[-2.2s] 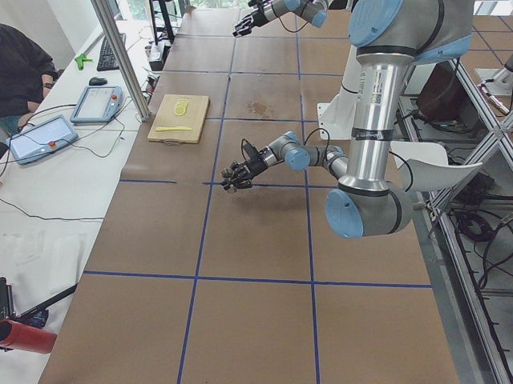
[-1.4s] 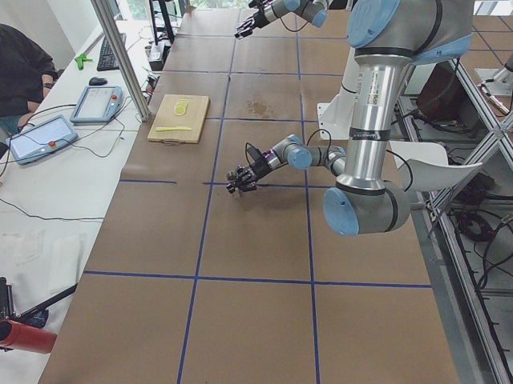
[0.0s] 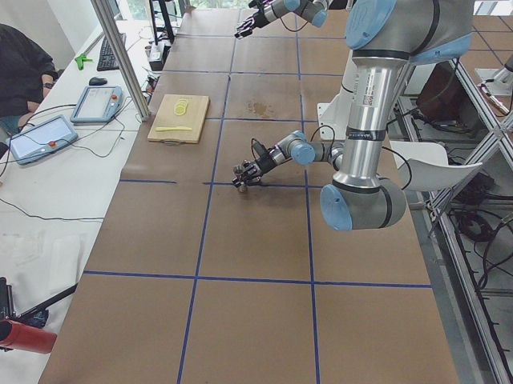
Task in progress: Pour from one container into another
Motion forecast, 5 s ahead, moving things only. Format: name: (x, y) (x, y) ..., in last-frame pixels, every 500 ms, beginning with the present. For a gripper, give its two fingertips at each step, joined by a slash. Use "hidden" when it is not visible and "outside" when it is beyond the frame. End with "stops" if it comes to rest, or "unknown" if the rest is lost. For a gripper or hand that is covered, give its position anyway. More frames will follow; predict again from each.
small clear glass cup: (239, 34) (239, 34) (239, 35) (242, 38) (245, 41) (251, 49) (258, 57) hidden hidden hidden hidden
robot's left gripper: (236, 187)/(233, 183) (237, 188)/(233, 181) (246, 184)/(237, 171) (258, 179)/(250, 166) (265, 170)/(257, 157) (271, 153)/(263, 140) (263, 131)/(258, 118) (250, 116)/(247, 104) (243, 113)/(241, 100) stops
robot's right gripper: (235, 37)/(236, 31) (235, 37)/(236, 32) (235, 37)/(236, 32) (236, 38)/(238, 33) (241, 44)/(243, 39) (248, 52)/(251, 48) (253, 58)/(256, 54) (257, 64)/(260, 60) (259, 66)/(261, 62) (260, 68)/(263, 64) (261, 69)/(264, 63)

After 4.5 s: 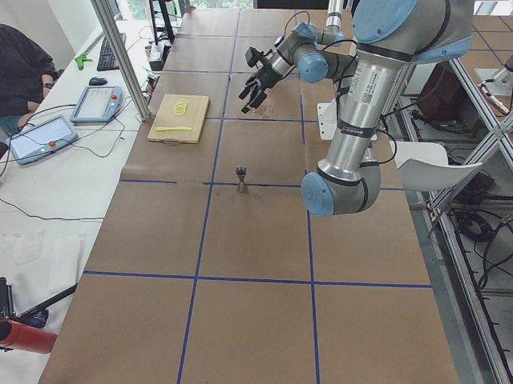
robot's left gripper: (243, 113)/(240, 100) (242, 113)/(239, 100) (242, 113)/(239, 100) (241, 112)/(239, 99) (239, 112)/(239, 101) (228, 113)/(234, 104) (203, 119)/(216, 112) (165, 149)/(186, 138) (163, 203)/(185, 187) (172, 229)/(191, 208) (188, 264)/(205, 241)
robot's right gripper: (260, 68)/(263, 64) (261, 69)/(264, 63) (263, 70)/(267, 61) (272, 68)/(275, 58) (279, 56)/(282, 45) (272, 40)/(273, 29) (262, 21)/(260, 11) (256, 5)/outside outside (262, 1)/outside (263, 2)/outside

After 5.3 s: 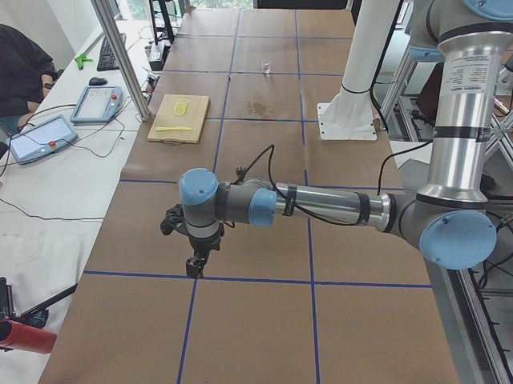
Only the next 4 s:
robot's left gripper: (204, 279)/(220, 254) (222, 287)/(235, 260) (223, 284)/(235, 257) (223, 283)/(235, 256) (223, 284)/(234, 257) (215, 280)/(225, 252) (213, 277)/(222, 249) (217, 279)/(224, 251) (223, 278)/(229, 249)

